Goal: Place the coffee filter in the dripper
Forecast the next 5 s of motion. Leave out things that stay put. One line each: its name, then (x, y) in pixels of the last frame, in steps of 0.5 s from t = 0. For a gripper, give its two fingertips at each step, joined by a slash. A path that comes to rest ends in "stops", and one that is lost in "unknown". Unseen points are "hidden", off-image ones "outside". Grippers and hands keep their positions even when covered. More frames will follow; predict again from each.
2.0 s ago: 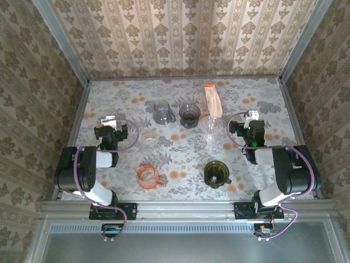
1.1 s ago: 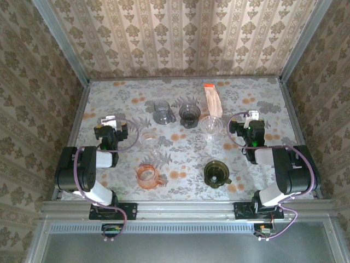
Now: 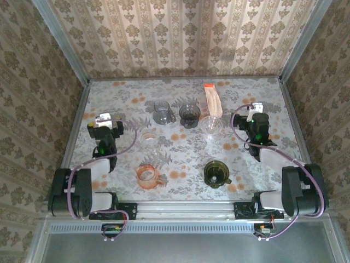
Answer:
orange glass pitcher: (148, 177) (148, 177) (148, 177) (148, 177) (148, 177) (148, 177) (148, 177) (151, 177) (165, 168) (183, 148) (183, 151)
robot's left gripper: (95, 122)/(115, 119) (77, 115)/(96, 105) (83, 113)/(99, 103) (89, 110)/(100, 99) (108, 111)/(117, 103) (107, 118)/(116, 108) (105, 121)/(114, 110) (110, 120)/(118, 110) (118, 120)/(127, 112) (118, 122)/(126, 114) (119, 123)/(128, 115)
robot's right gripper: (236, 113)/(256, 113) (235, 110)/(252, 115) (233, 109)/(248, 116) (177, 141)/(191, 131) (167, 184)/(175, 170) (159, 187)/(164, 174) (157, 185)/(160, 179) (159, 184)/(160, 181) (174, 177)/(175, 175) (190, 159)/(192, 157) (188, 161)/(190, 159)

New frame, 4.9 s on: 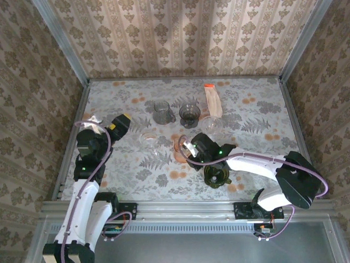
dark green coffee dripper: (217, 174) (217, 174) (217, 174) (217, 174) (207, 173) (201, 172) (201, 171) (202, 169) (202, 168) (202, 168) (204, 164)
robot's left gripper: (119, 123)/(127, 115) (120, 123)/(129, 116) (123, 125)/(132, 118) (125, 128)/(134, 120) (125, 127)/(133, 119) (126, 129)/(134, 121) (127, 129)/(135, 121) (127, 130)/(135, 121) (128, 130)/(135, 122) (128, 131)/(135, 122) (130, 131)/(137, 123)
robot's right gripper: (189, 161)/(191, 159) (184, 167)/(191, 160) (200, 158)/(215, 152) (219, 172)/(236, 172) (207, 174)/(222, 175) (201, 173)/(215, 173) (207, 181)/(218, 179) (203, 179)/(214, 175) (204, 183)/(217, 177) (205, 181)/(215, 177) (208, 178)/(210, 177)

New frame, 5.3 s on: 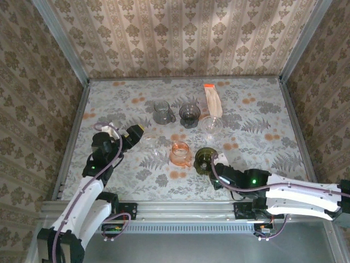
dark green coffee dripper: (206, 161) (181, 147) (180, 147) (179, 146) stops
robot's left gripper: (134, 134)/(142, 127) (129, 128)/(139, 123) (129, 129)/(140, 124) (129, 129)/(140, 124) (129, 130)/(140, 124) (125, 128)/(136, 121) (122, 125)/(128, 116) (126, 116)/(129, 109) (129, 123)/(137, 117) stops
robot's right gripper: (211, 173)/(213, 172) (190, 158)/(192, 157) (187, 155)/(189, 153) (186, 153)/(188, 152) (182, 157)/(192, 150) (189, 144)/(204, 137) (211, 110)/(217, 110) (210, 97)/(214, 97) (208, 92)/(211, 92) stops

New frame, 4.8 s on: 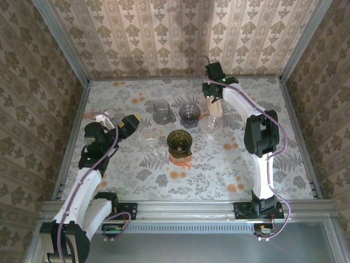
white paper coffee filter: (213, 102) (213, 102) (213, 102) (213, 102) (213, 102) (213, 102) (213, 102) (213, 102) (212, 100) (213, 101) (205, 118)
robot's right gripper: (208, 91)/(212, 91) (208, 93)/(211, 93) (210, 93)/(210, 93) (213, 86)/(213, 86) (210, 89)/(214, 88) (207, 91)/(211, 90) (207, 93)/(211, 92) (209, 93)/(209, 93) (210, 90)/(211, 90) (219, 88)/(219, 88) (207, 118)/(207, 118)

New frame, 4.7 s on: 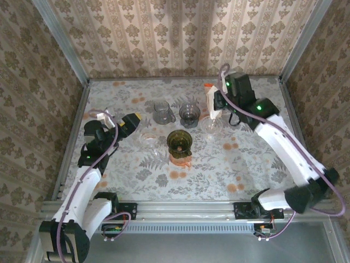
white paper coffee filter: (214, 103) (200, 127) (188, 146) (183, 143) (180, 140) stops
robot's left gripper: (132, 122)/(140, 116) (139, 127)/(148, 122) (144, 130)/(153, 126) (152, 133)/(162, 132) (164, 137)/(172, 136) stops
robot's right gripper: (218, 94)/(219, 94) (201, 129)/(201, 129) (188, 132)/(188, 132) (185, 131)/(186, 131) (184, 130)/(185, 130) (182, 134)/(189, 131) (182, 131)/(197, 125) (184, 136)/(198, 131) (189, 136)/(191, 135) (188, 138)/(191, 137) (182, 137)/(195, 131)

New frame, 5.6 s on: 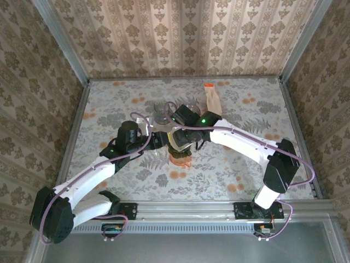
robot's right gripper: (180, 139)/(193, 132) (179, 142)/(191, 136) (178, 144)/(190, 138) (178, 144)/(190, 138) (177, 144)/(189, 138) (179, 133)/(193, 128) (187, 139)/(199, 135) (179, 134)/(192, 129) (179, 133)/(191, 128) (182, 132)/(197, 128) (184, 133)/(199, 128)

